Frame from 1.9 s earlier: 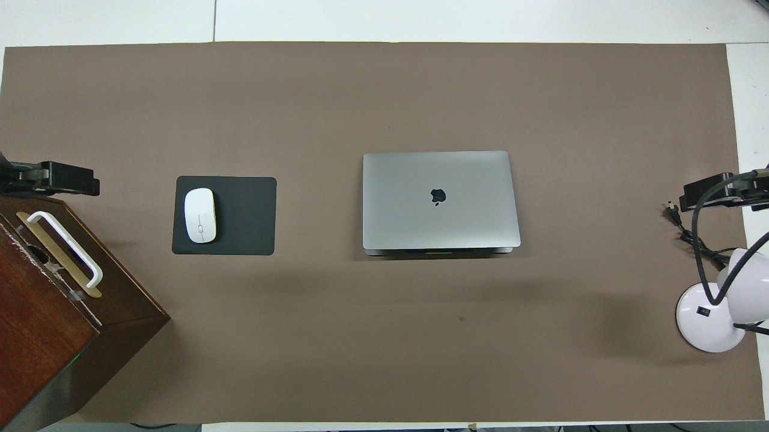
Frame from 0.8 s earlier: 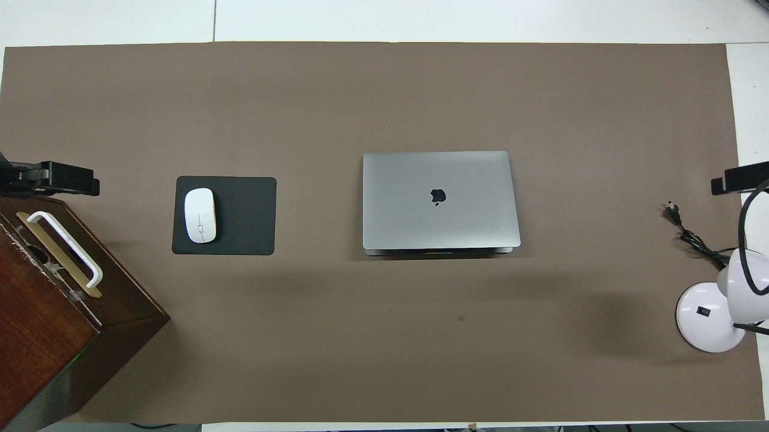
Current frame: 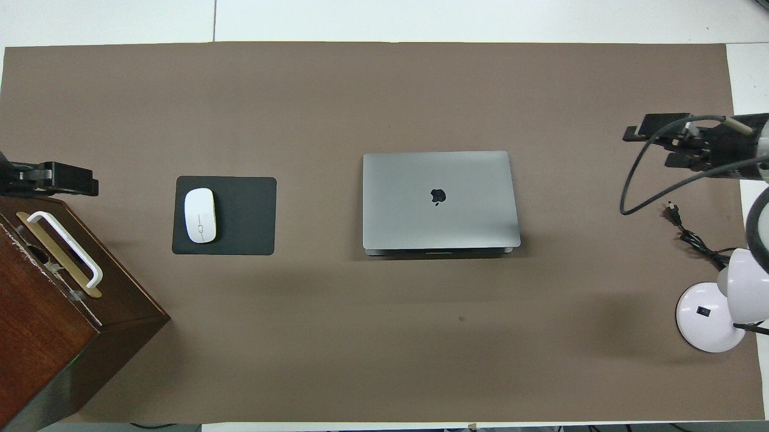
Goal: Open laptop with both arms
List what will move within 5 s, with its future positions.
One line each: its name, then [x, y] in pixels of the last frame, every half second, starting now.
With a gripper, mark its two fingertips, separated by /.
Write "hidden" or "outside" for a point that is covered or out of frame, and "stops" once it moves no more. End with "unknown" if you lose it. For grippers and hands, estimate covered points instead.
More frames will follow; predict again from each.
robot's left gripper: [87, 187]/[39, 190] [69, 185]/[68, 185] [138, 185]/[138, 185] [225, 209]/[225, 209] [294, 231]/[294, 231] [334, 239]/[334, 238] [355, 248]/[355, 248] [365, 241]/[365, 241] [370, 238]/[369, 238] stops
robot's right gripper: [615, 162]/[584, 130] [506, 189]/[488, 147] [479, 240]/[465, 198] [474, 267]/[461, 226] [467, 263]/[454, 226] [463, 267]/[450, 230] [465, 266]/[451, 231] [465, 256]/[452, 221] [463, 245]/[451, 210] [458, 234]/[445, 199] [440, 202]/[424, 168]

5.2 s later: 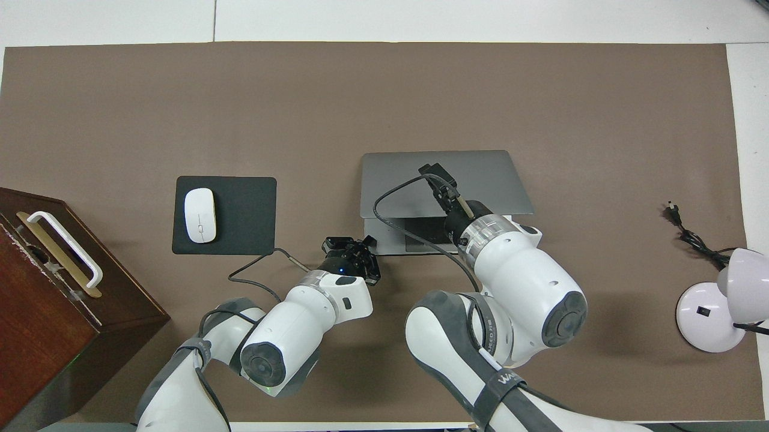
silver laptop: [443, 202] [441, 200] [441, 180] stops
robot's left gripper: [371, 237]/[370, 237] [371, 237]/[371, 237] [371, 237]/[371, 237] [371, 237]/[371, 237] [371, 237]/[371, 237] [365, 225]/[364, 224] [329, 224]/[329, 223] [252, 217]/[252, 216] [171, 210]/[157, 207] [117, 206]/[57, 208] [73, 191]/[10, 197]
robot's right gripper: [446, 187]/[428, 153] [466, 141]/[450, 104] [478, 117]/[462, 78] [454, 117]/[440, 73] [506, 53]/[480, 9] outside [736, 23]/[677, 22] [762, 95]/[695, 100] outside/[721, 157] outside/[709, 172] outside/[712, 177]

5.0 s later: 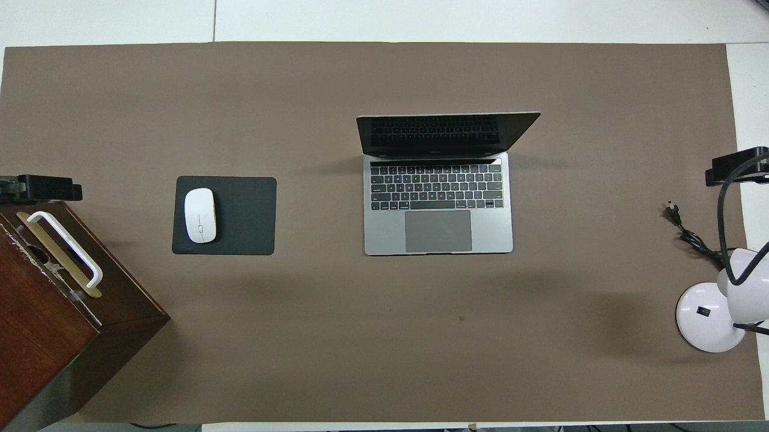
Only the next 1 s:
robot's left gripper: [74, 191]/[11, 198] [62, 195]/outside [77, 195]/[14, 201]
robot's right gripper: outside/[712, 177] outside/[713, 176] [765, 180]/[697, 175]

